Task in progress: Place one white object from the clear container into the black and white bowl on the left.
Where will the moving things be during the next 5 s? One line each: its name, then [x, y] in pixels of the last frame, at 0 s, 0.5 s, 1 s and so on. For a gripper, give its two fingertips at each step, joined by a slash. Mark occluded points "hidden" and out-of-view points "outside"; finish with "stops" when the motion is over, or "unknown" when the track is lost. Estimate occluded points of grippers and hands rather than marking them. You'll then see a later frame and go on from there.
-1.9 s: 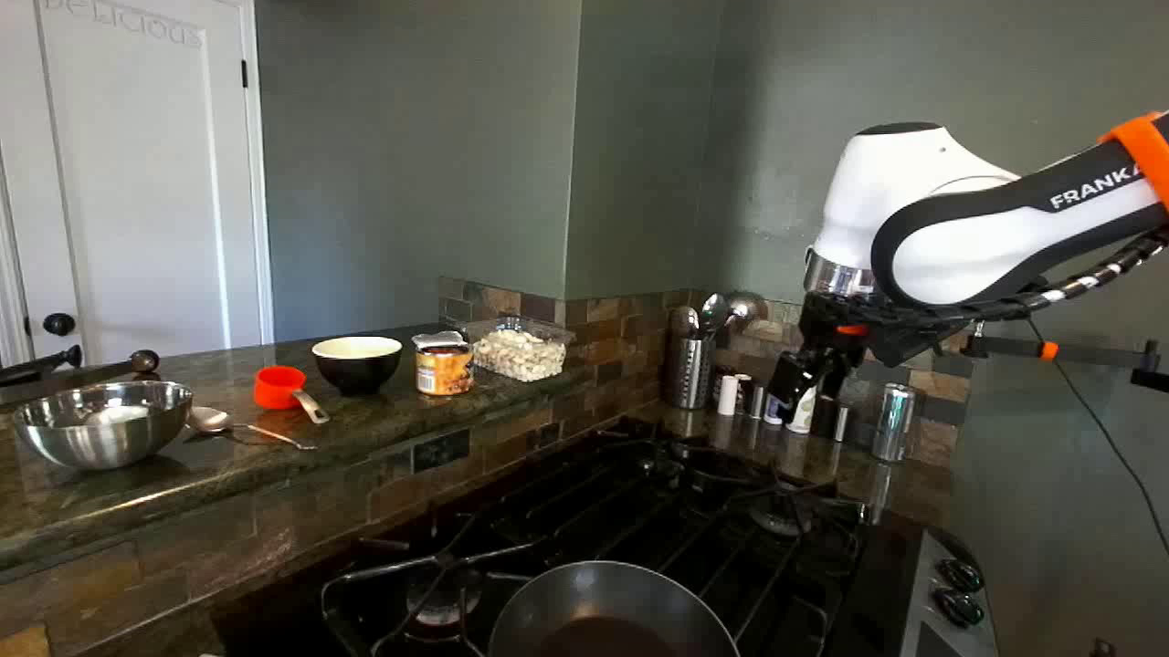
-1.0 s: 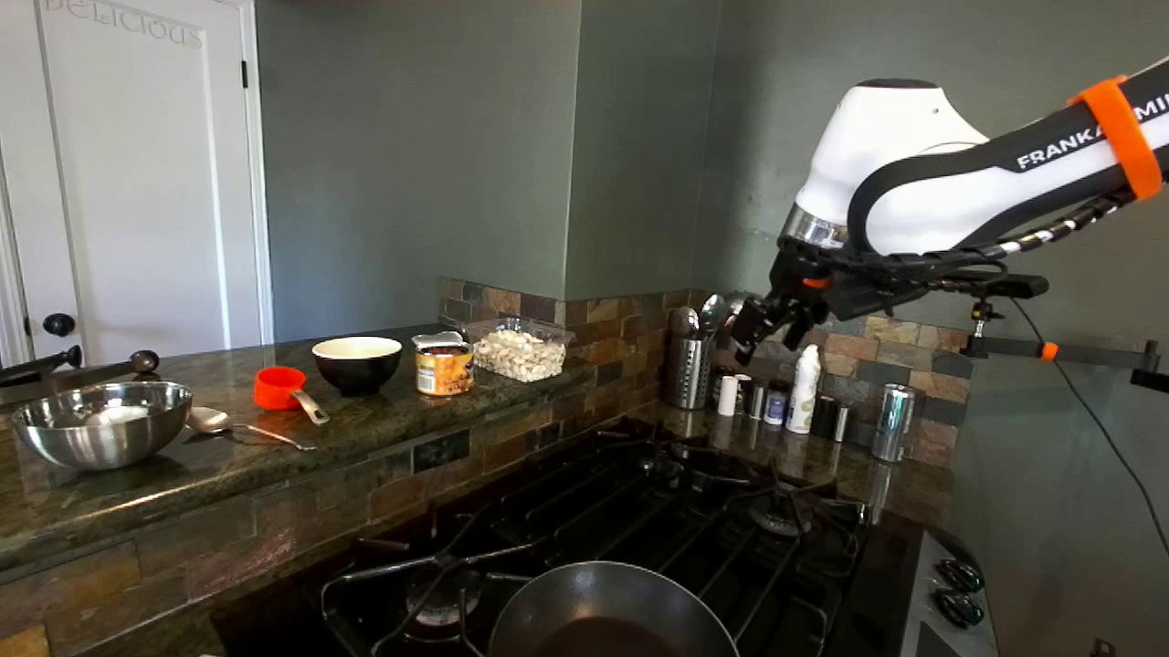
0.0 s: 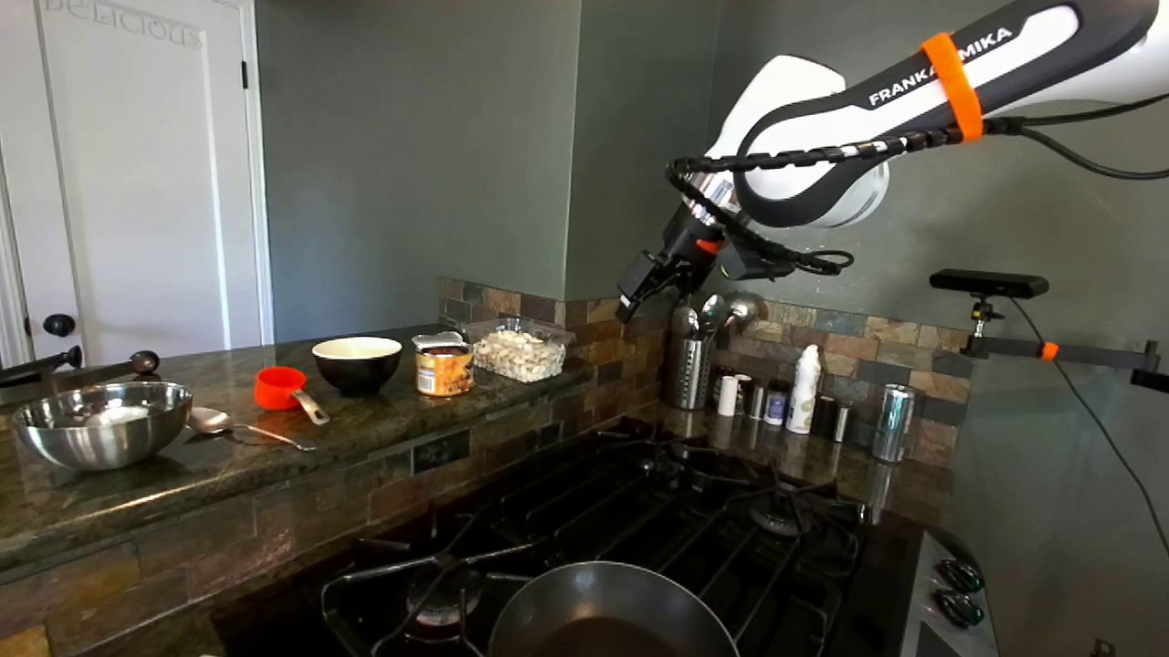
gripper: [660, 314]/[622, 321] [652, 309]/[615, 314] [615, 283]/[584, 289] [589, 271]/[562, 283] [579, 279]/[556, 292] [560, 283]/[548, 298] [545, 299]/[539, 316] [540, 311]/[527, 328] [539, 323]/[521, 339] [527, 331]/[509, 348] [524, 340]/[508, 356]

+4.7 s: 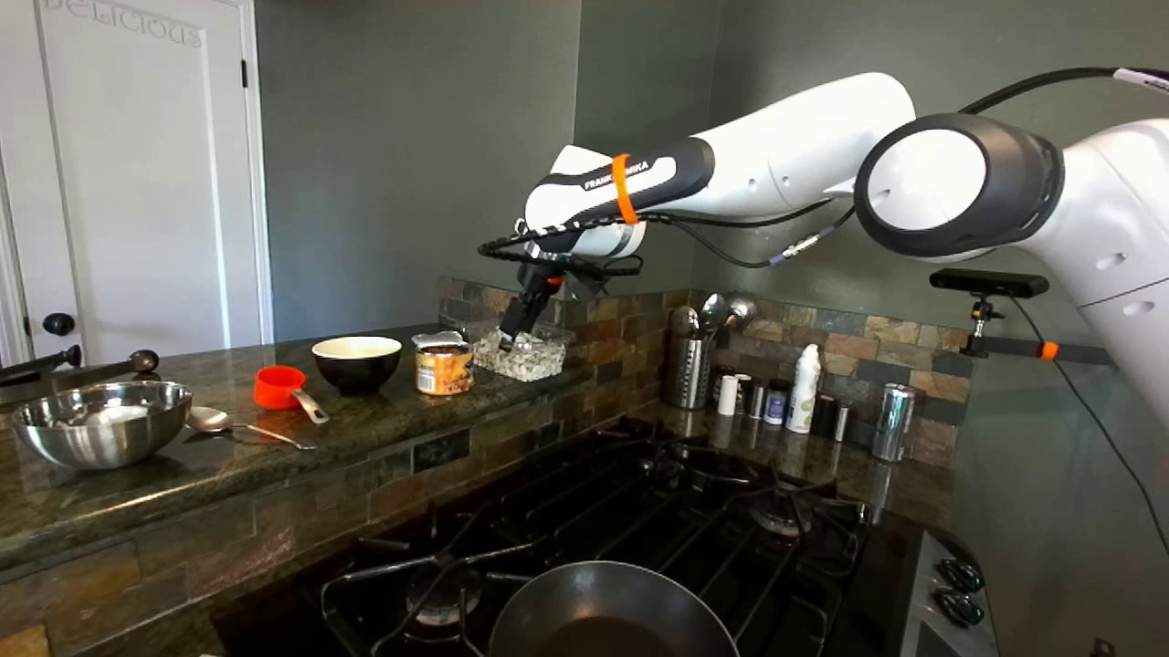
small white piece: [517, 341] [518, 342] [519, 343] [518, 342] [515, 319] [483, 301] [452, 282] [412, 300] [400, 315] [389, 326] [378, 336]
gripper: [526, 333]/[507, 351] [521, 341]/[509, 354] [516, 345]/[513, 349] [516, 344]/[513, 347] [512, 320]/[509, 323] [497, 287]/[494, 290] [448, 279]/[444, 282] [404, 302]/[400, 306] [392, 317]/[388, 321] [382, 324]/[378, 328] [372, 329]/[368, 333]

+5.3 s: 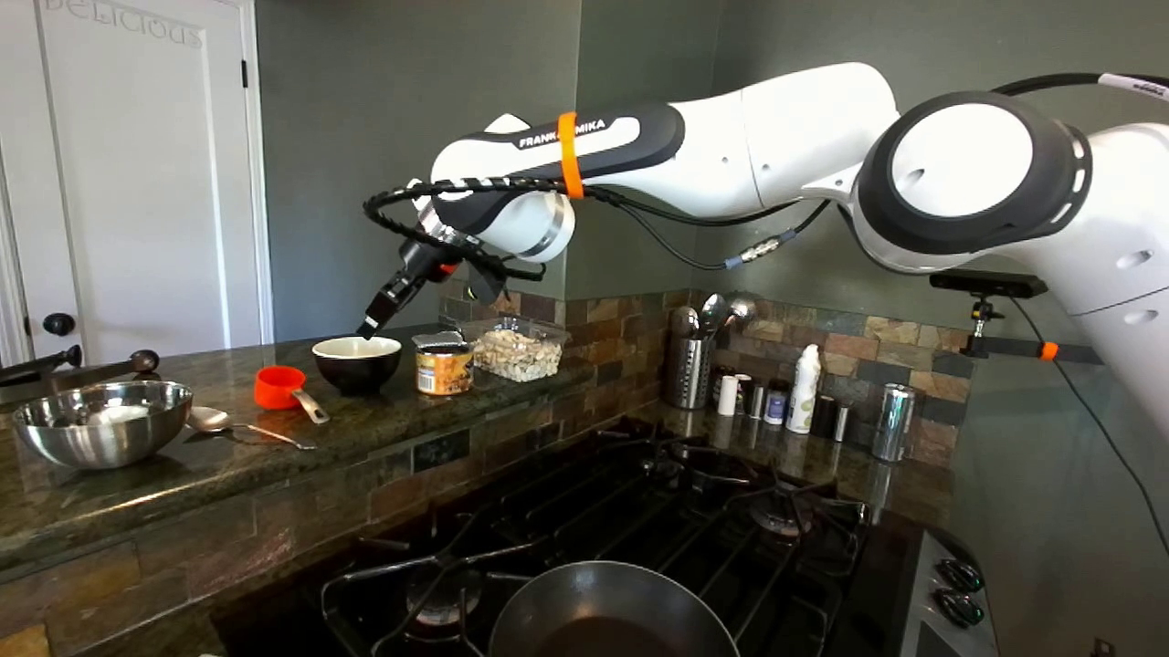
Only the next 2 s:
gripper: [374, 329]/[365, 338] [383, 309]/[360, 329] [416, 229]/[393, 245] [488, 224]/[463, 235] [565, 256]/[527, 266]

